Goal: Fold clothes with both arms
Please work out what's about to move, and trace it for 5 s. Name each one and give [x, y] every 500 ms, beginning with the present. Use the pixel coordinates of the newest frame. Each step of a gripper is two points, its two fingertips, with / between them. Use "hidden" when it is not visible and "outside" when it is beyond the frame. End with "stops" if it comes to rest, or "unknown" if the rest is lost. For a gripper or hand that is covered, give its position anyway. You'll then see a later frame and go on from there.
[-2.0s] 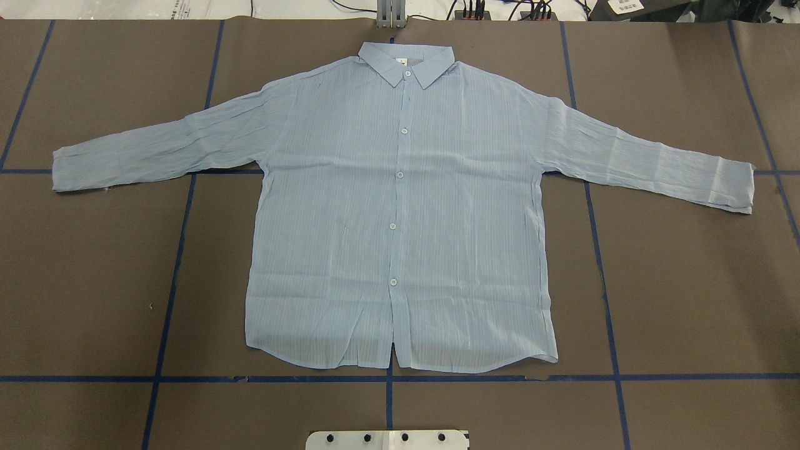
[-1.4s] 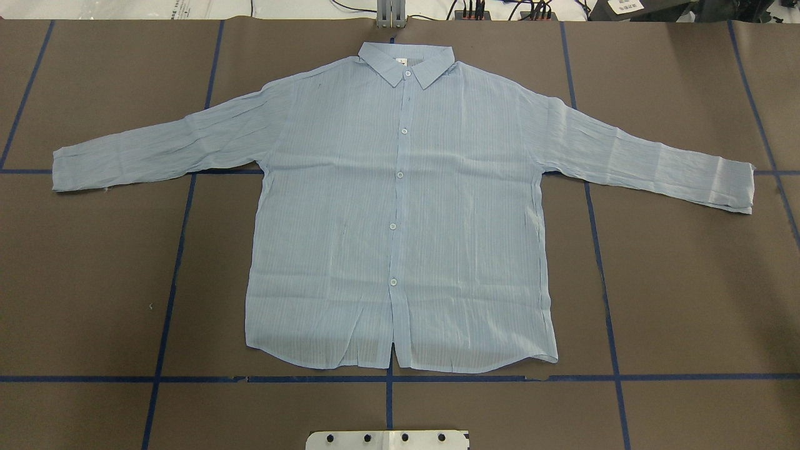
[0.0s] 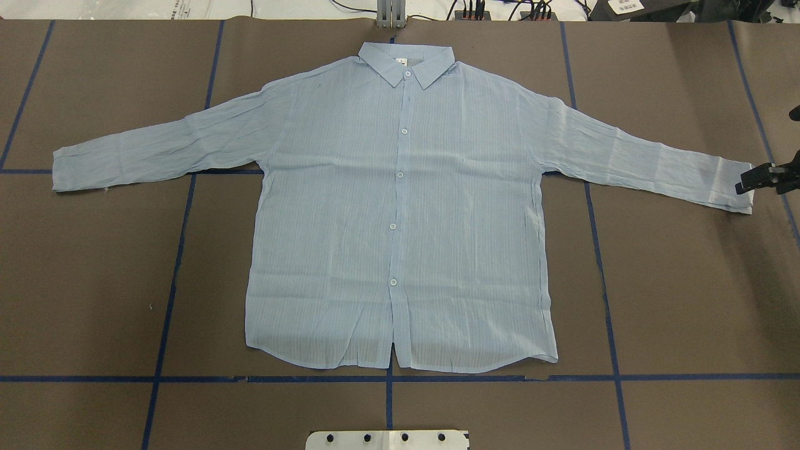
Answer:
light blue button-up shirt: [401, 207] [401, 207] [401, 207] [401, 207] [396, 208] [386, 209] [377, 209] [371, 210] stops
robot's right gripper: [738, 190]/[776, 190] [731, 194]/[763, 193] [741, 193]/[745, 193] [734, 180]/[734, 180] [683, 127]/[683, 127] [559, 108]/[559, 108] [436, 109]/[436, 109] [351, 122]/[351, 122] [323, 147]/[327, 147] [317, 153]/[355, 150] [371, 127]/[418, 127]

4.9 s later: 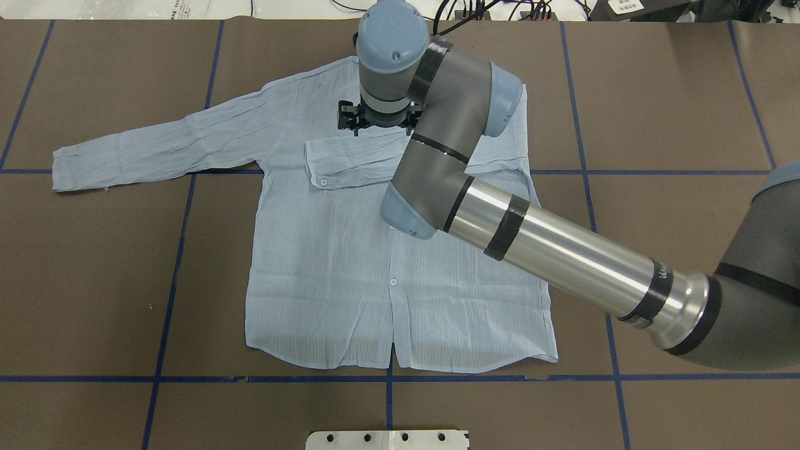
robot's left gripper: outside outside outside outside outside outside/[11, 155] [21, 164]/[61, 169] [39, 177]/[76, 181] [61, 181]/[76, 183] [68, 181]/[71, 182] [84, 164]/[84, 164]
robot's right gripper: [359, 133]/[406, 132] [473, 113]/[521, 108] [628, 130]/[675, 116] [766, 159]/outside outside outside stops

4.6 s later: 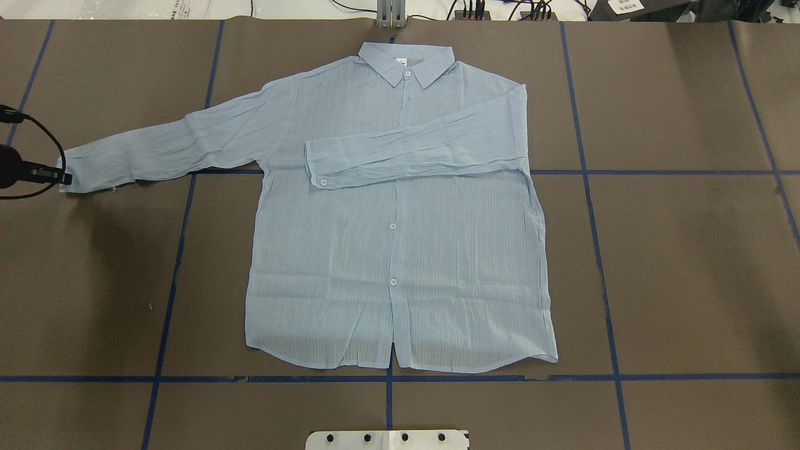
light blue button-up shirt: [371, 211] [376, 212] [385, 213] [395, 215] stops
robot's left gripper: [70, 179]/[71, 179] [94, 154]/[95, 154] [190, 116]/[190, 116] [317, 118]/[317, 118] [389, 117]/[390, 116] [434, 156]/[434, 156] [439, 185]/[463, 177] [382, 209]/[429, 206] [294, 233]/[342, 240] [217, 263]/[265, 268] [220, 291]/[269, 292]
robot's right gripper: outside outside outside outside outside outside outside outside [753, 215]/outside [645, 272]/[696, 281] [602, 314]/[654, 323]

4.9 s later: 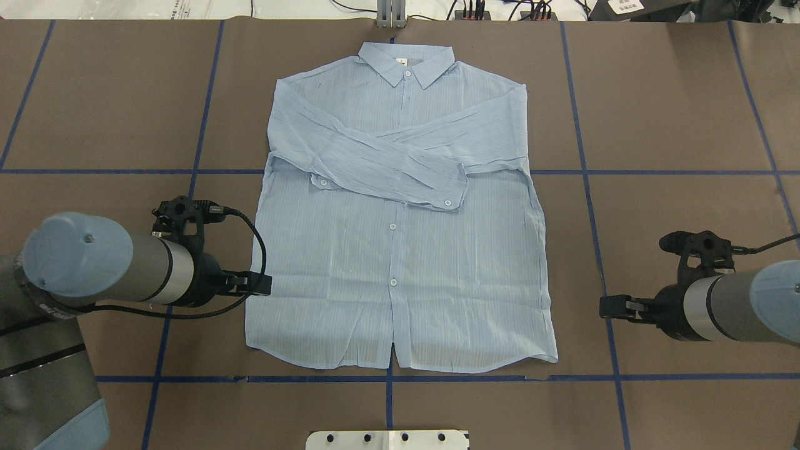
robot's left gripper: [218, 287]/[267, 288] [228, 314]/[275, 314] [235, 318]/[277, 318] [240, 319]/[273, 319] [246, 327]/[277, 327] [266, 327]/[268, 327] stops
robot's right gripper: [604, 311]/[656, 320] [600, 317]/[651, 325] [598, 318]/[650, 326] [598, 318]/[650, 326] [599, 318]/[650, 327] [599, 319]/[650, 328] [593, 321]/[643, 330] [568, 334]/[612, 342] [540, 340]/[575, 345] [539, 346]/[567, 349] [542, 350]/[559, 352]

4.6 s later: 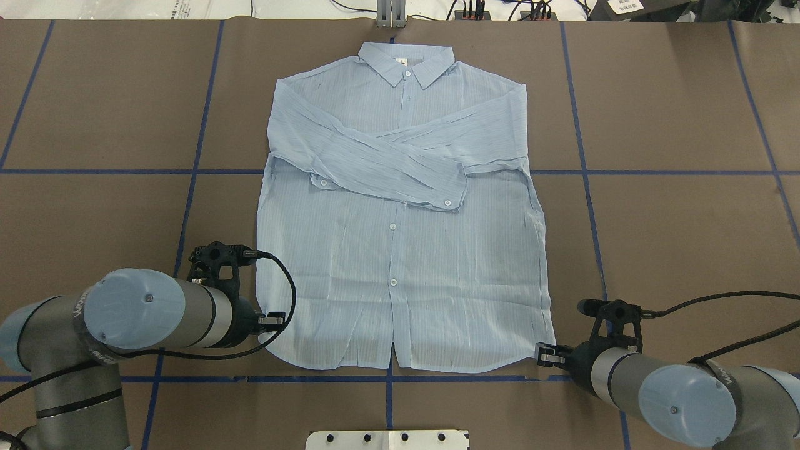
light blue button-up shirt: [402, 216] [402, 234] [402, 253] [402, 271] [406, 312] [396, 264] [396, 242] [398, 226] stops
robot's left gripper: [271, 324]/[271, 324] [270, 324]/[270, 324] [268, 328]/[269, 328] [252, 373]/[252, 373] [243, 425]/[244, 425] [236, 308]/[236, 308] [249, 193]/[250, 192] [265, 170]/[265, 170] [268, 167]/[268, 167] [267, 167]/[268, 167] [256, 162]/[278, 163]
robot's right gripper: [539, 347]/[565, 350] [546, 351]/[554, 352] [555, 356]/[555, 356] [573, 401]/[574, 401] [605, 445]/[605, 445] [568, 324]/[569, 324] [550, 193]/[551, 193] [528, 162]/[528, 162] [530, 157]/[530, 157] [534, 159]/[534, 159] [530, 155]/[542, 157]

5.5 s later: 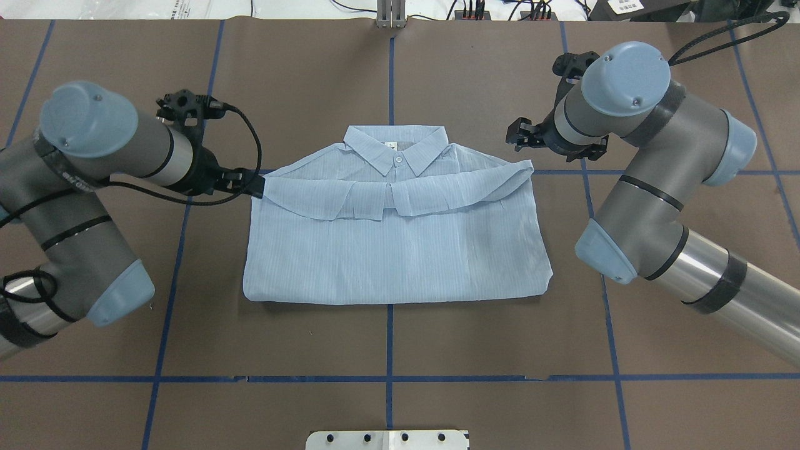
light blue button-up shirt: [398, 225] [398, 225] [398, 225] [400, 225] [371, 226] [331, 220] [317, 198] [308, 186] stops
robot's left gripper: [218, 188]/[263, 192] [232, 262]/[276, 264] [245, 285]/[283, 287] [266, 289]/[267, 289] [221, 266]/[222, 266] [185, 176]/[185, 176] [216, 98]/[216, 98] [201, 63]/[223, 68] [172, 71]/[214, 80] [177, 74]/[219, 81] [180, 76]/[222, 83]
robot's right gripper: [519, 148]/[564, 157] [518, 147]/[565, 157] [518, 148]/[565, 157] [518, 148]/[565, 157] [516, 149]/[563, 158] [510, 150]/[558, 159] [500, 147]/[548, 157] [473, 145]/[521, 155] [405, 151]/[448, 167] [392, 169]/[428, 184] [396, 181]/[428, 194]

